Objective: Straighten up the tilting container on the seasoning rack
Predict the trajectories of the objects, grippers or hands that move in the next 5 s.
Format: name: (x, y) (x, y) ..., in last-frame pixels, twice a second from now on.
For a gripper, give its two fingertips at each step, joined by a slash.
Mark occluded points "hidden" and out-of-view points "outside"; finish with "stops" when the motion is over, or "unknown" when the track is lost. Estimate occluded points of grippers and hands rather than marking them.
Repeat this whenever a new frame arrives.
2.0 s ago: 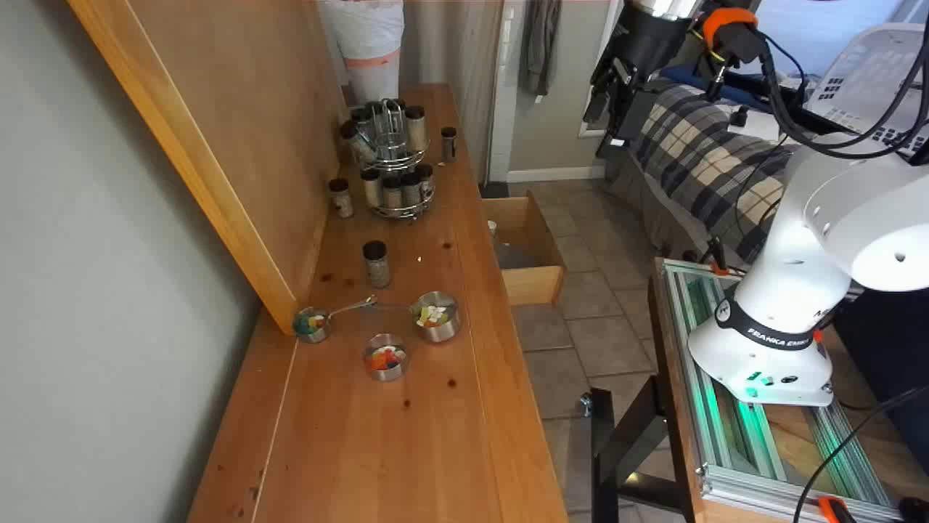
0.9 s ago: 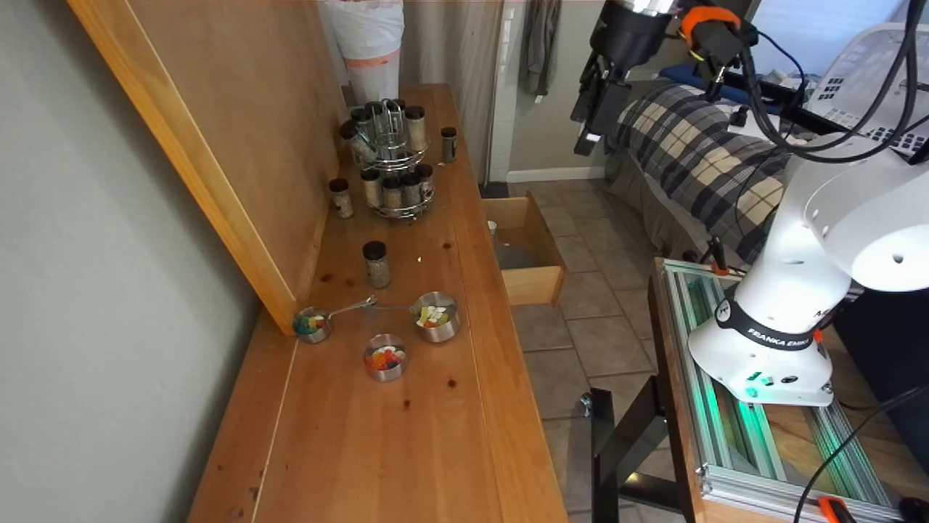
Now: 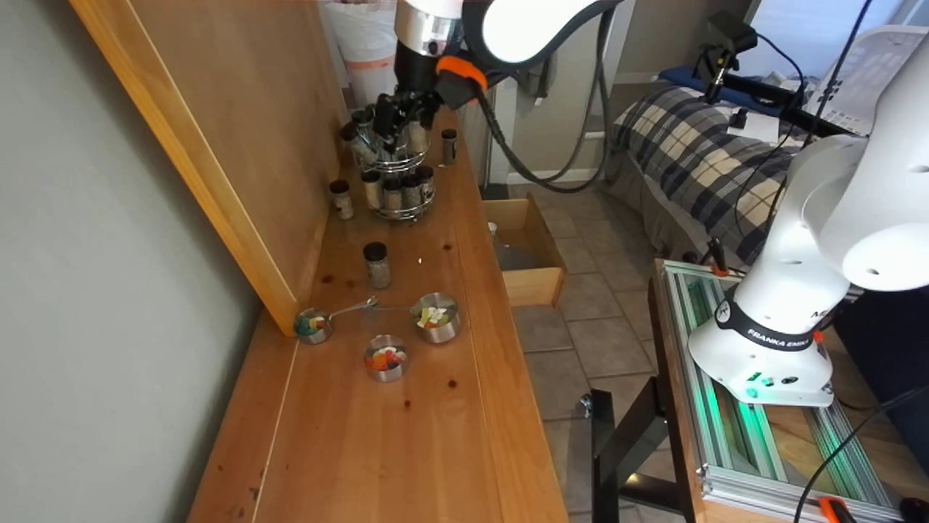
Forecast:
gripper: (423, 127)/(388, 149) (381, 115)/(342, 136) (378, 115)/(339, 134) (378, 115)/(338, 134) (381, 120)/(343, 139) (382, 120)/(345, 139) (371, 113)/(337, 136) (365, 108)/(334, 135) (369, 103)/(340, 132) (374, 101)/(346, 131) (378, 97)/(349, 126)

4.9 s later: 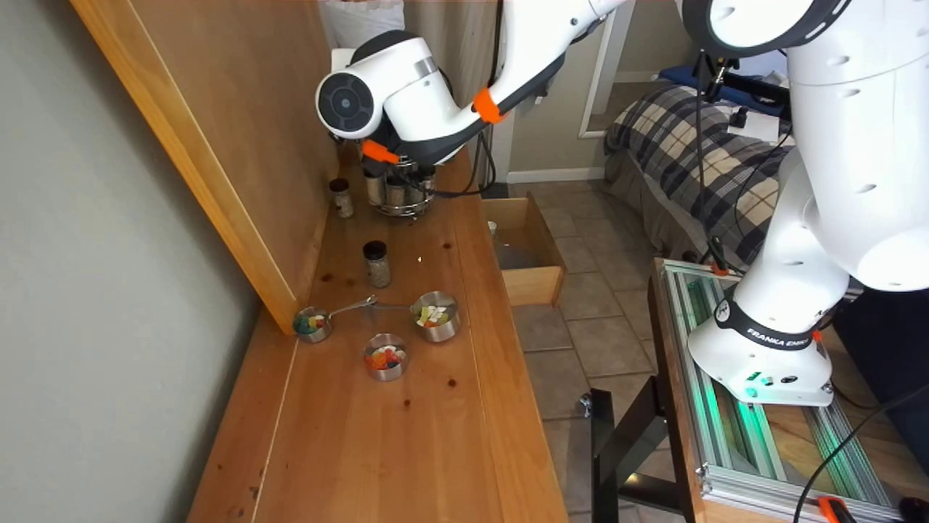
gripper: (377, 98)/(348, 127) (381, 92)/(352, 121) (381, 92)/(352, 121) (382, 99)/(352, 127) (393, 89)/(363, 118) (391, 96)/(361, 125) (394, 104)/(365, 136) (402, 120)/(375, 152) stops

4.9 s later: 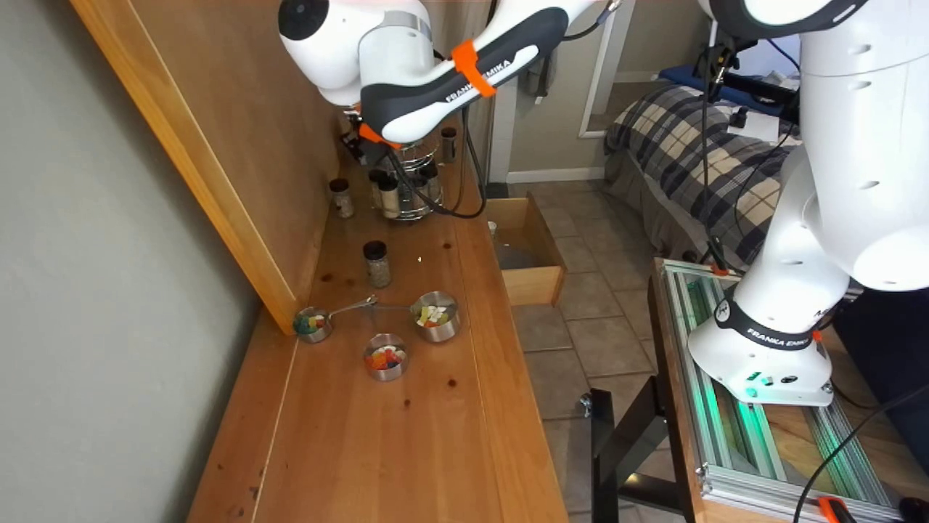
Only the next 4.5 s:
gripper: (404, 125)/(374, 154) (400, 133)/(378, 153) (393, 134)/(375, 148) (393, 131)/(375, 144) (397, 129)/(377, 140) (401, 131)/(381, 139) (406, 132)/(384, 140) (411, 117)/(372, 131) (419, 107)/(382, 126) (420, 116)/(388, 142)

